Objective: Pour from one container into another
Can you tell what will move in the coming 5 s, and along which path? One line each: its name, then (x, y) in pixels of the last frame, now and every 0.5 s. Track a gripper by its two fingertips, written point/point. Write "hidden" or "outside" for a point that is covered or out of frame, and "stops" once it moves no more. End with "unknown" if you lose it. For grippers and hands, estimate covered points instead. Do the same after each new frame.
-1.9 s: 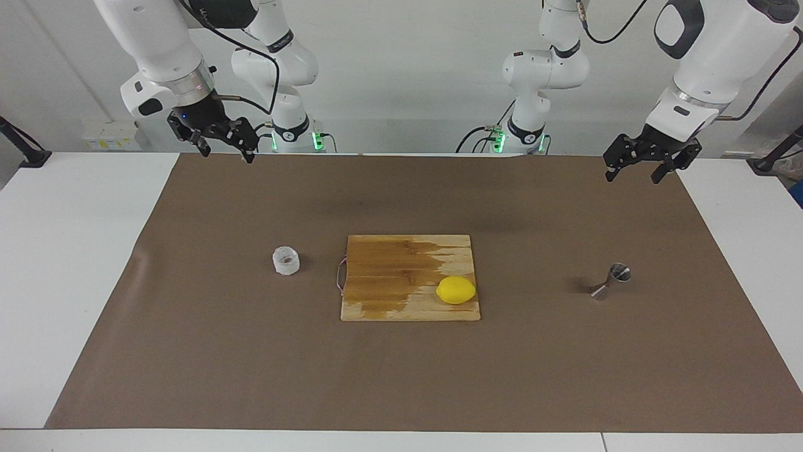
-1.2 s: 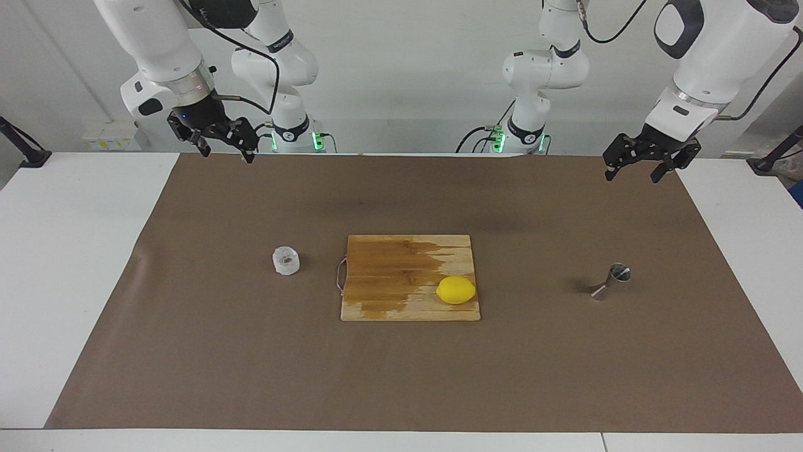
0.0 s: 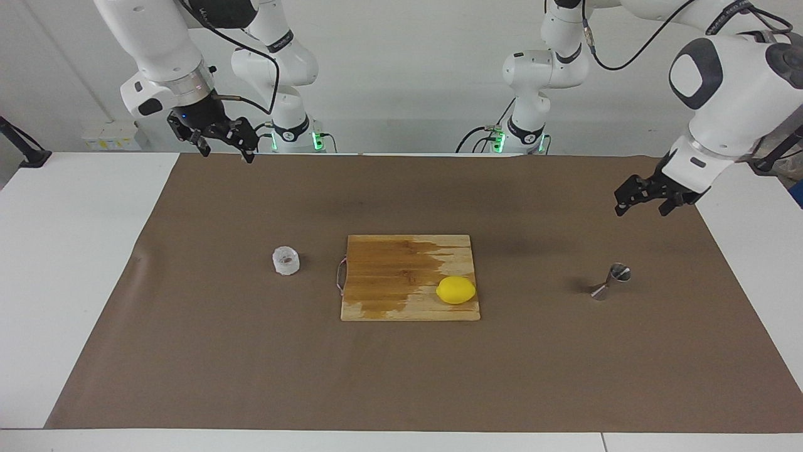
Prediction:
metal jigger: (610, 281) (610, 281) (610, 281) (610, 281) (610, 281) (610, 281) (610, 281) (611, 281) (620, 282) (591, 276) (527, 268)
robot's left gripper: (621, 211)/(662, 211) (638, 263)/(667, 253) (646, 292)/(651, 266) (660, 308)/(647, 276) (632, 301)/(619, 269) (620, 295)/(604, 264) (621, 299)/(602, 269) (614, 295)/(605, 282) (626, 290)/(620, 283) (596, 284)/(590, 277) (527, 278)/(523, 270)

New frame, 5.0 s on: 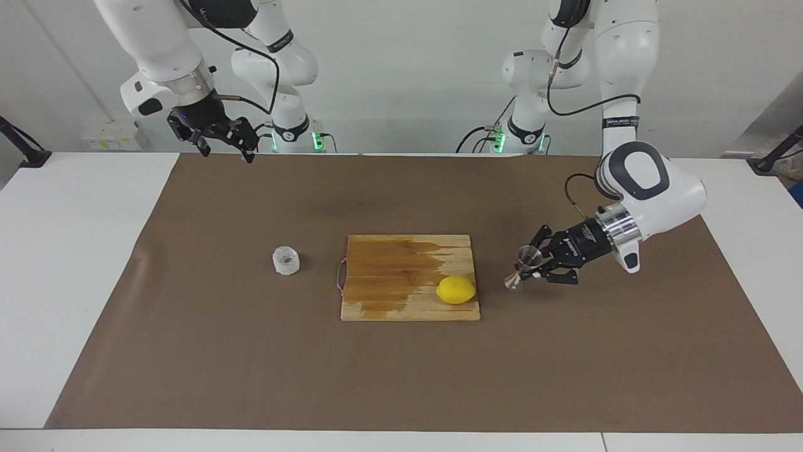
metal jigger: (522, 267) (470, 269) (429, 264) (424, 262) (417, 261) (412, 260) stops
robot's left gripper: (522, 278)/(518, 269) (470, 278)/(465, 270) (431, 273)/(426, 266) (426, 270)/(421, 263) (418, 267)/(413, 261) (412, 267)/(407, 261) (429, 275)/(409, 250) (437, 271)/(419, 248) (436, 270)/(431, 251) (442, 270)/(451, 255) (484, 264)/(507, 254)

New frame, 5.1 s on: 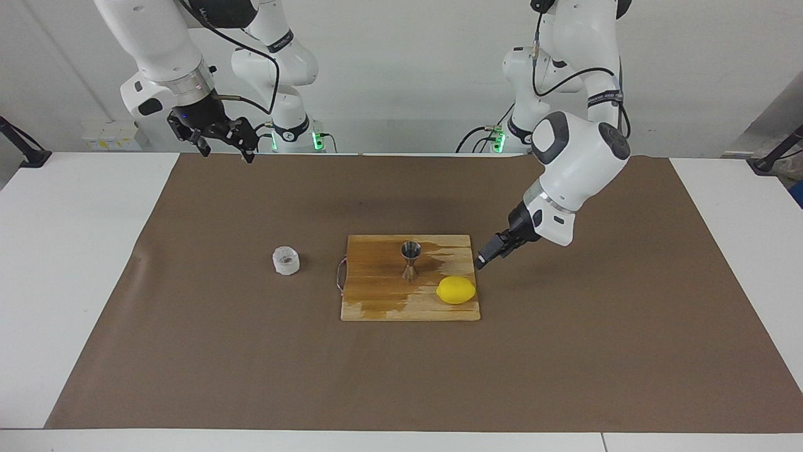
robot's left gripper: (495, 260)/(521, 252) (565, 228)/(601, 227) (619, 201)/(660, 199) (624, 182)/(666, 181) (614, 175)/(655, 174) stops
robot's right gripper: (209, 153)/(250, 159) (209, 153)/(250, 159) (209, 153)/(250, 159) (209, 153)/(250, 159) (209, 153)/(250, 159) (204, 147)/(245, 153) (177, 168)/(220, 156) (187, 210)/(219, 183) (220, 253)/(240, 221) (251, 262)/(267, 231) (284, 276)/(296, 246)

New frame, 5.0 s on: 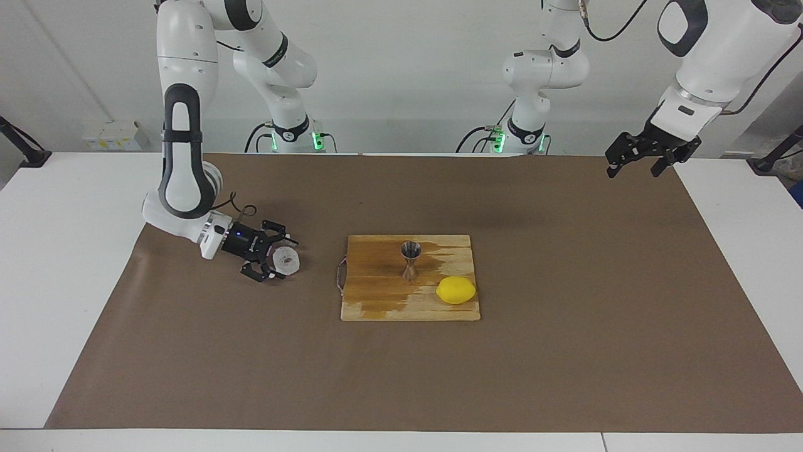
small translucent plastic cup: (286, 260) (286, 260) (297, 262) (345, 253) (384, 245) (385, 244) (386, 240) (388, 236) stops
robot's right gripper: (286, 276)/(297, 246) (288, 277)/(294, 262) (302, 281)/(310, 264) (354, 270)/(362, 253) (381, 262)/(386, 247) (383, 259)/(385, 246) (384, 255)/(386, 242) (386, 247)/(387, 235) stops

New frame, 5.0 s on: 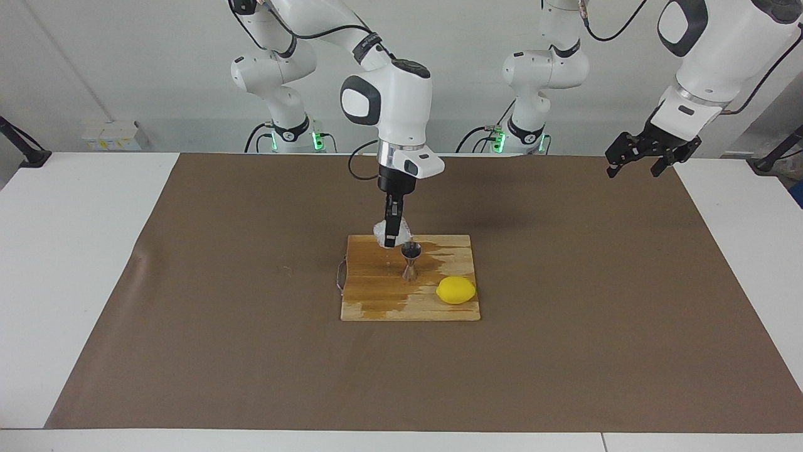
small translucent plastic cup: (393, 232) (389, 232) (382, 230) (353, 240) (324, 251) (288, 260) (275, 257) stops
robot's right gripper: (389, 246)/(389, 235) (389, 246)/(390, 235) (379, 249)/(384, 237) (346, 253)/(356, 239) (302, 274)/(313, 257) (282, 275)/(292, 260) (276, 270)/(286, 257) (267, 279)/(287, 254) (259, 274)/(282, 248) (261, 265)/(285, 237) (247, 256)/(276, 232)

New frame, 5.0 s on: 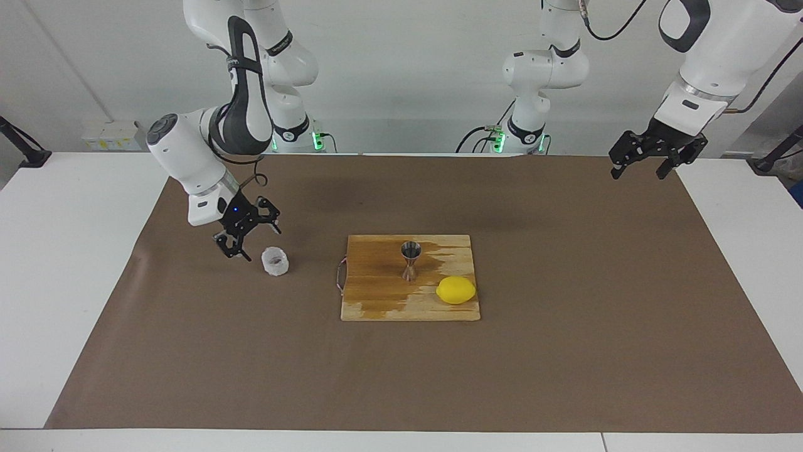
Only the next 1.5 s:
robot's right gripper: (249, 257)/(277, 233) (261, 219)/(297, 207) (245, 178)/(285, 176) (208, 150)/(250, 151)

